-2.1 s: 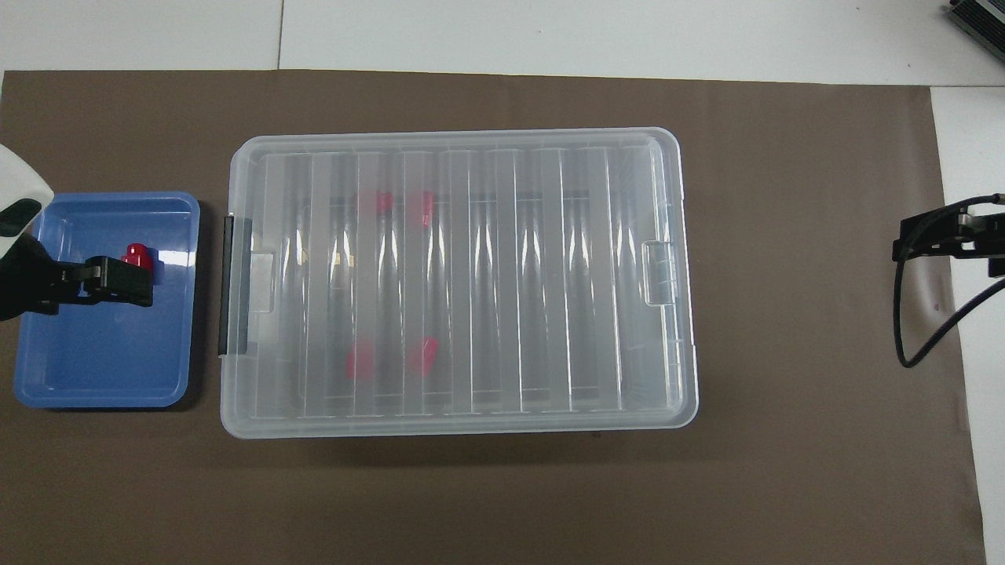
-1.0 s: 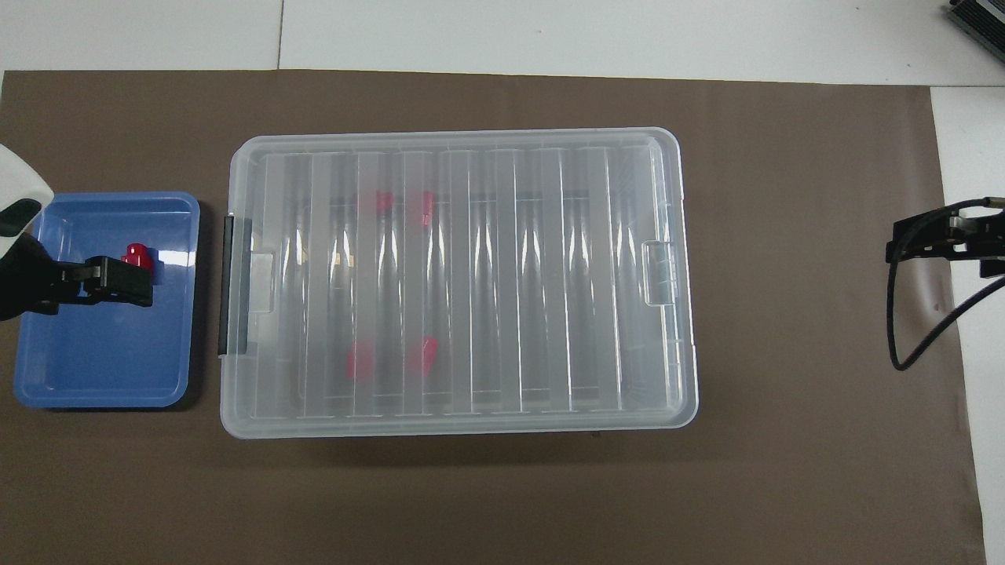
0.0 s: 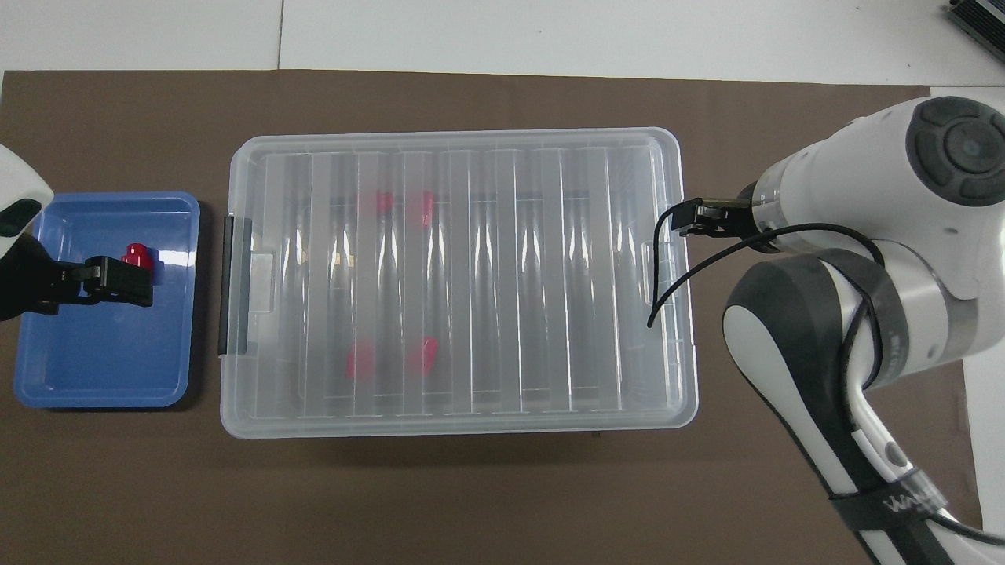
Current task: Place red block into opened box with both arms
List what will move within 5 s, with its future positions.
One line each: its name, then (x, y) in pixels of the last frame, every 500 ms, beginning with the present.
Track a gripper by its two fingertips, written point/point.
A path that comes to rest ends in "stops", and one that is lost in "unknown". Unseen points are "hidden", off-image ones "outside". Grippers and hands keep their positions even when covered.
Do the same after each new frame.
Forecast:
clear ribbed plastic lid: (460, 282) (460, 282) (460, 282) (494, 282) (564, 280) (591, 279) (621, 279) (637, 279) stops
robot's left gripper: (142, 294)/(54, 303) (142, 294)/(54, 303) (142, 294)/(53, 303) (142, 294)/(54, 303) (142, 294)/(54, 303) (143, 294)/(53, 303) (143, 294)/(54, 303) (111, 265)/(27, 281) (149, 255)/(77, 269) (139, 265)/(71, 268) (107, 262)/(40, 266)
robot's right gripper: (754, 237)/(687, 228) (720, 237)/(657, 231) (730, 247)/(668, 241) (762, 247)/(700, 245) (836, 244)/(773, 244) (873, 250)/(808, 246) (905, 254)/(840, 250) (914, 255)/(848, 252) (917, 248)/(851, 245) (891, 252)/(820, 245) (929, 254)/(848, 243)

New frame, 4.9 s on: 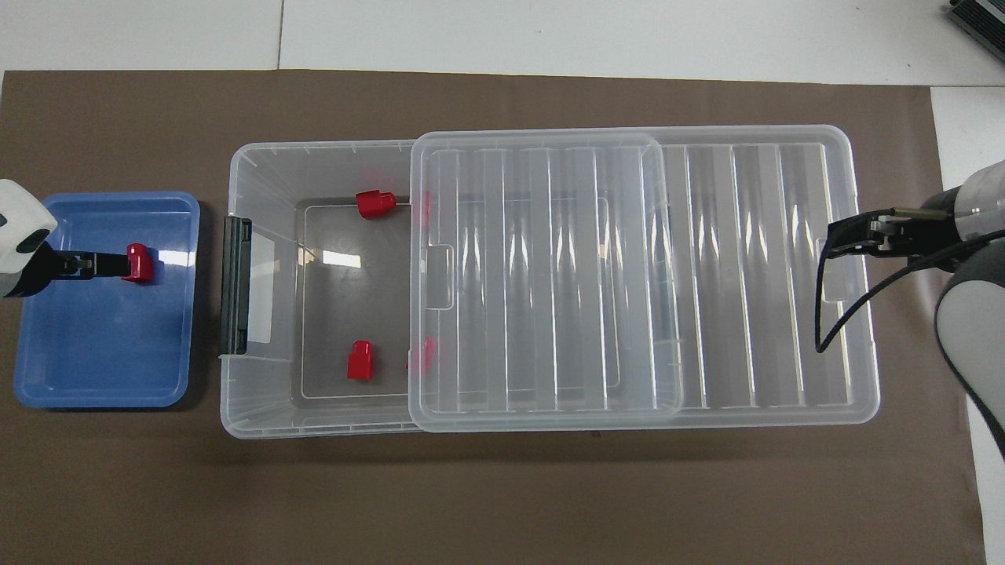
red block: (137, 264) (137, 264) (137, 264) (137, 264) (137, 264) (134, 261) (117, 231) (214, 217) (295, 224) (317, 251) (333, 265)
robot's left gripper: (110, 263)/(43, 266) (129, 257)/(68, 260) (147, 257)/(89, 261) (146, 259)/(90, 263) (149, 263)/(106, 266) (141, 262)/(120, 263) (115, 230)/(91, 232) (226, 211)/(202, 218) (308, 216)/(285, 224) (337, 246)/(316, 253) (341, 261)/(321, 267)
robot's right gripper: (924, 256)/(844, 244) (958, 246)/(872, 234) (951, 257)/(865, 245) (954, 277)/(867, 265) stops

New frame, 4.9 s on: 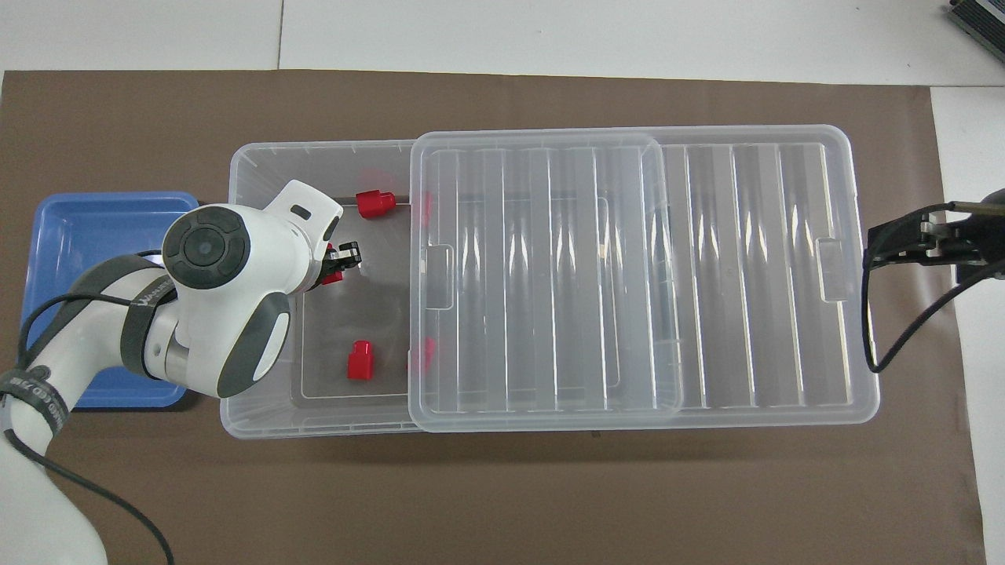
robot's left gripper: (337, 261)/(316, 267) (352, 263)/(333, 269) (355, 261)/(336, 266) (366, 255)/(315, 270) (364, 250)/(310, 265) (348, 251)/(289, 268) (303, 238)/(232, 256) (126, 216)/(42, 227) (113, 223)/(29, 222) (77, 230)/outside (102, 241)/(21, 244)
robot's right gripper: (956, 272)/(869, 260) (957, 273)/(870, 260) (961, 274)/(874, 261) (962, 277)/(875, 263) (958, 280)/(871, 266) (958, 279)/(871, 265) (956, 276)/(870, 262) (958, 265)/(888, 256) (924, 253)/(921, 252) (902, 249)/(902, 249) (879, 256)/(879, 256)

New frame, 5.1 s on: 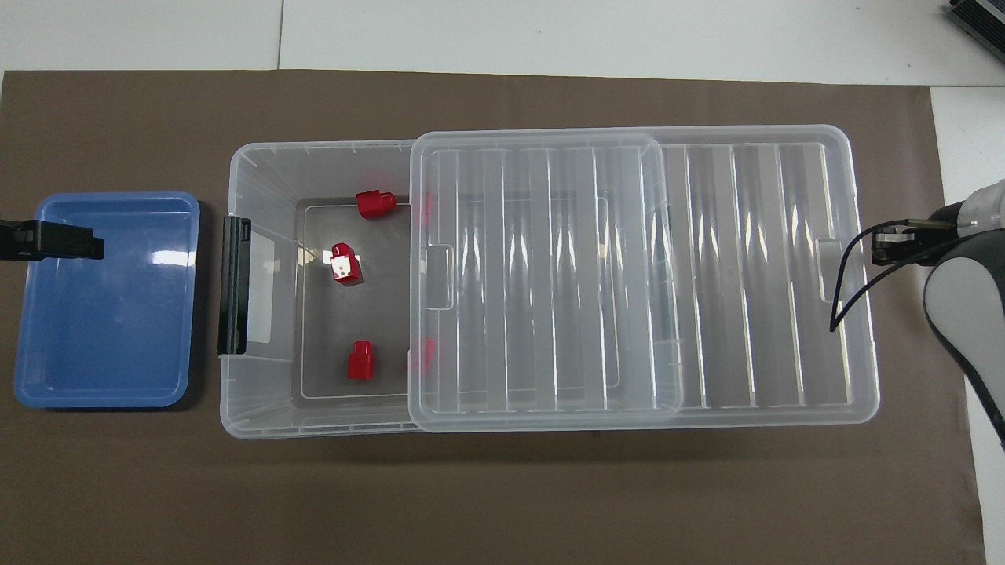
clear ribbed plastic lid: (641, 279) (623, 279) (575, 279) (519, 281) (491, 282) (477, 281) (461, 282) stops
robot's left gripper: (90, 248)/(8, 250) (99, 264)/(13, 262) (109, 262)/(21, 257) (115, 263)/(28, 257) (115, 265)/(27, 259) (105, 265)/(16, 260) (80, 264)/outside stops
robot's right gripper: (877, 256)/(877, 256) (848, 255)/(847, 255) (803, 263)/(802, 263) (747, 277)/(746, 277) (716, 283)/(716, 284) (704, 289)/(703, 289) (693, 295)/(693, 295) (696, 294)/(696, 294) (764, 272)/(758, 272) (911, 264)/(843, 254) (974, 253)/(885, 240)

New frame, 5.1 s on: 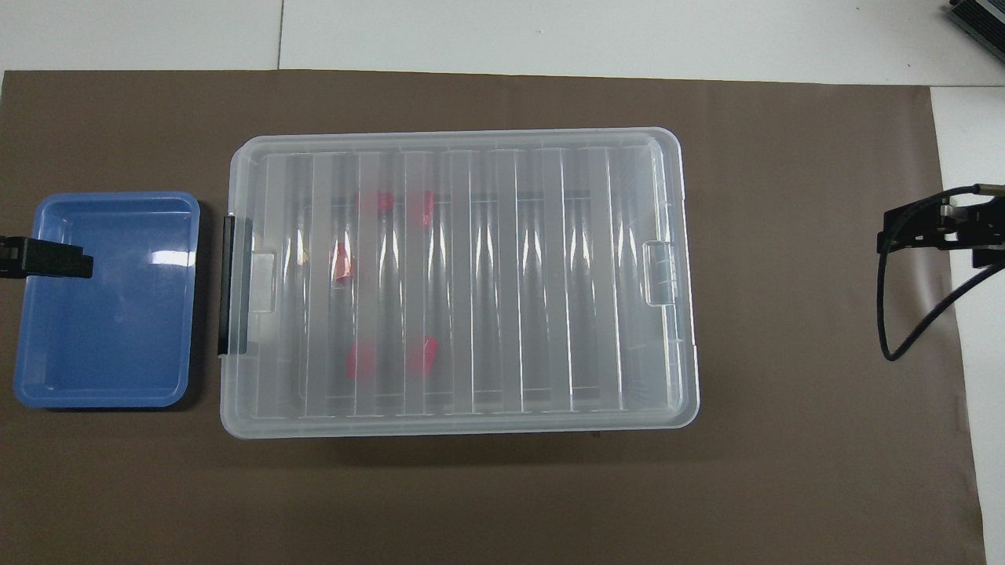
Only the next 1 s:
robot's right gripper: (974, 256)/(884, 243) (969, 270)/(880, 258) (971, 281)/(882, 268)

